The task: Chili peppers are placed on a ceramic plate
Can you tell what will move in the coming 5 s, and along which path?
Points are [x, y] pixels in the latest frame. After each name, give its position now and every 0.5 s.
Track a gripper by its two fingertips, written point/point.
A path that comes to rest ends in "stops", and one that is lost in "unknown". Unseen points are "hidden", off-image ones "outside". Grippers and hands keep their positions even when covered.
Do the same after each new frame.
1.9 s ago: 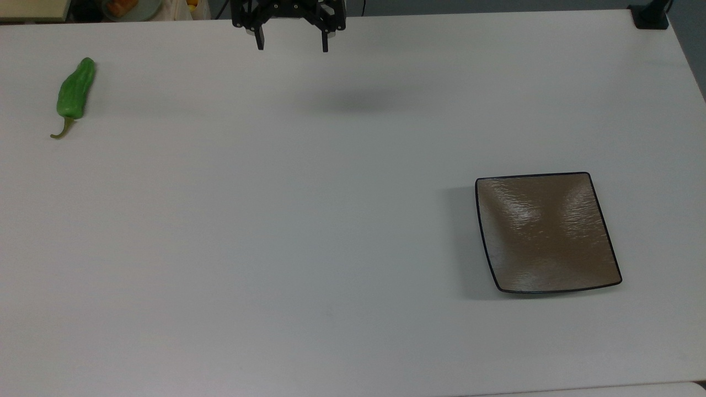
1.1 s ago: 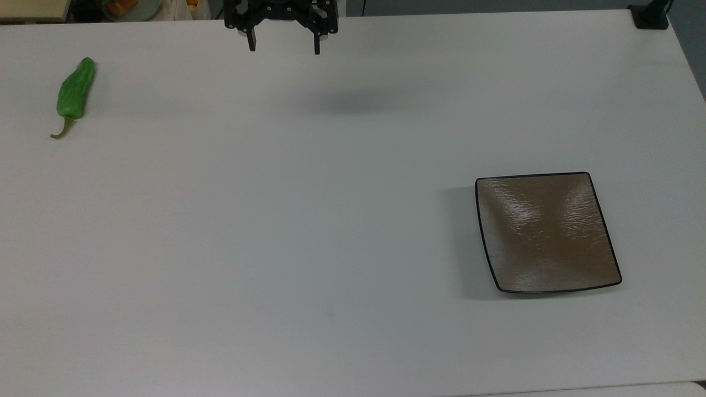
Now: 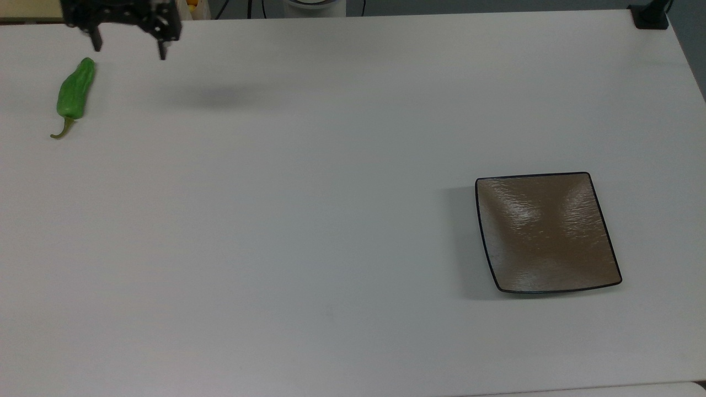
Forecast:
green chili pepper: [75, 94] [75, 94] [75, 94] [75, 94] [75, 94] [75, 94] [75, 94] [74, 93] [74, 91] [84, 89] [139, 110]
gripper: [105, 48]/[165, 56] [70, 61]/[126, 71] [59, 61]/[111, 71] [54, 66]/[103, 73] [56, 75]/[102, 80] [57, 79]/[102, 82] [66, 87]/[98, 89] [75, 89]/[90, 90] [74, 87]/[90, 88] [85, 83]/[101, 84] [147, 108]/[163, 111]

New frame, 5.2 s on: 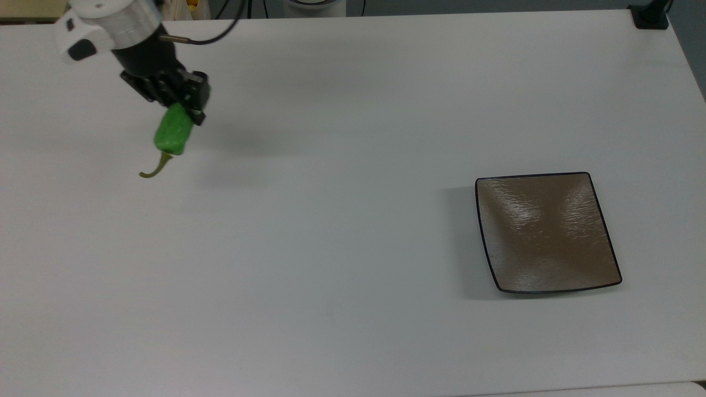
green chili pepper: [175, 126] [242, 144] [349, 161] [426, 187] [475, 197] [511, 210] [529, 239] [545, 249] stops
gripper: [180, 118]/[197, 121] [249, 136]/[265, 140] [354, 154]/[371, 159] [428, 181]/[446, 185] [478, 192]/[497, 196] [509, 199]/[528, 203] [510, 203]/[548, 209] [502, 201]/[556, 208] [453, 182]/[506, 186] [386, 127]/[439, 124] [303, 72]/[358, 75]

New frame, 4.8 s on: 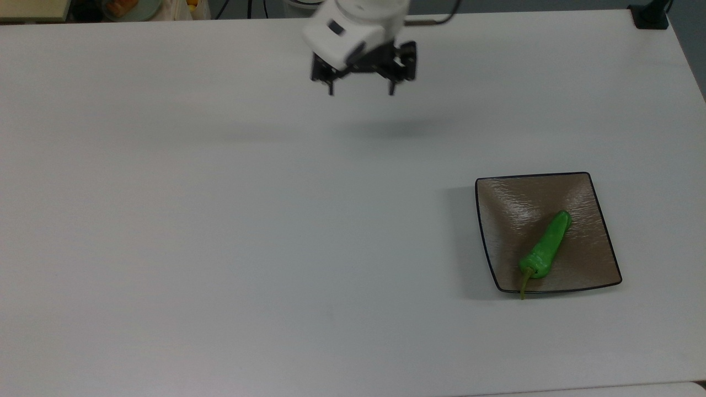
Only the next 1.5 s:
gripper: [333, 91]/[388, 91] [276, 58]/[333, 60] [256, 41]/[313, 41] [253, 43]/[310, 42]

